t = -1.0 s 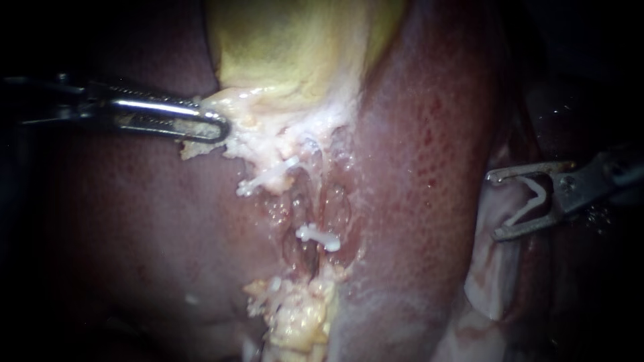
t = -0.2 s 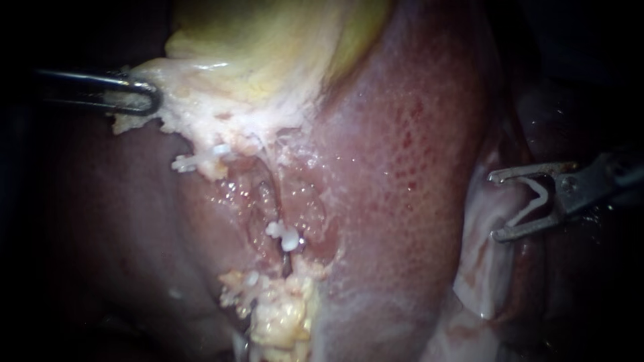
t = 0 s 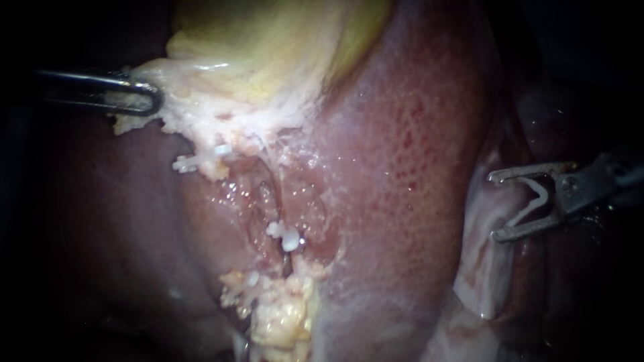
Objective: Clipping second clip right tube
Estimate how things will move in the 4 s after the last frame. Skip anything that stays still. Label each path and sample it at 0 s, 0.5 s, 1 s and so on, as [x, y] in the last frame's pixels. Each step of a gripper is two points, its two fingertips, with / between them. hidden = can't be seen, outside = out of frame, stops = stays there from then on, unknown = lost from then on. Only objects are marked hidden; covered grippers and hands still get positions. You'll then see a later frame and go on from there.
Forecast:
white surgical clip: [524, 204] [470, 219] [399, 225] [347, 219] [303, 217] [292, 228] [282, 240] [275, 247] [273, 247]
right gripper: [490, 176]/[494, 236] [430, 194]/[440, 255] [363, 201]/[365, 259] [318, 197]/[311, 249] [280, 197]/[267, 244] [265, 212]/[256, 256] [250, 226]/[245, 267] [238, 238]/[237, 268] [232, 244]/[234, 256]

